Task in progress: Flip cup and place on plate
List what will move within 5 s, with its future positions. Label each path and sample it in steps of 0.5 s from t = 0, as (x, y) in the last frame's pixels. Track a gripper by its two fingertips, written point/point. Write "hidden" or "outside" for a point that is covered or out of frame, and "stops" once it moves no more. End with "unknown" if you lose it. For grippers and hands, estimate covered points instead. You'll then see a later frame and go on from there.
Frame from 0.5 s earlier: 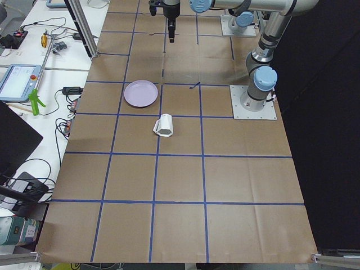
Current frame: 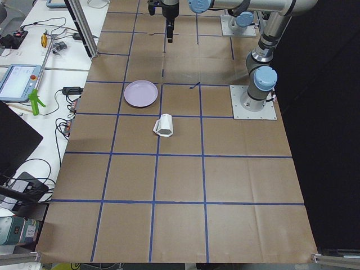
black robot gripper: (170, 43)/(170, 34) (169, 57)/(169, 48) (167, 72)/(167, 62) (165, 92)/(165, 82) (163, 117)/(163, 107) (160, 143)/(161, 132) (162, 143)/(162, 133) (163, 135)/(163, 129) (164, 128)/(164, 124) (162, 124)/(163, 121) (158, 111)/(159, 107)

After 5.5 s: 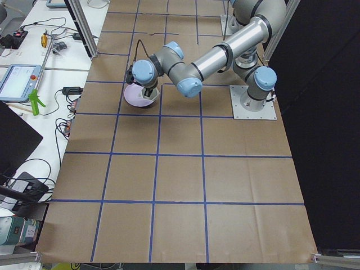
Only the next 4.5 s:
white faceted cup: (149, 93) (145, 90) (141, 88) (137, 86) (139, 86) stops
black robot gripper: (147, 95)/(148, 91) (144, 90)/(145, 87) (141, 86)/(142, 82) (138, 81)/(139, 78) (141, 76)/(143, 71) (144, 72)/(147, 64) (150, 61)/(153, 52) (161, 42)/(164, 32) (170, 42)/(171, 33) (169, 43)/(170, 34)

